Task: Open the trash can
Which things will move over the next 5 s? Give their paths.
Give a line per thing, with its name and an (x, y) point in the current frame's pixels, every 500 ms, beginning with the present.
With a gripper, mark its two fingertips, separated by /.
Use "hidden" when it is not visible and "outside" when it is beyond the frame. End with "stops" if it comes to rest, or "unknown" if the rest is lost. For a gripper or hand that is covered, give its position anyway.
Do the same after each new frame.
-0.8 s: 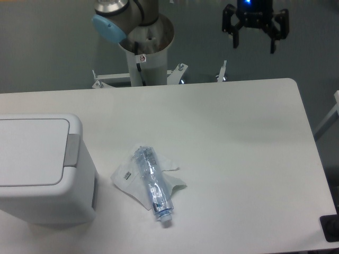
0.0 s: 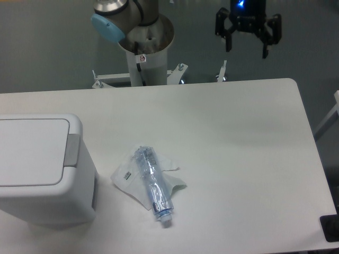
gripper: (265, 55)/(231, 50) (249, 68)/(215, 65) (215, 95)/(178, 95) (167, 115)/(128, 110) (139, 139)/(97, 133) (127, 150)/(85, 144) (120, 154)/(80, 148) (118, 157)/(78, 151) (118, 157)/(78, 151) (118, 158)/(78, 152) (119, 160)/(79, 154)

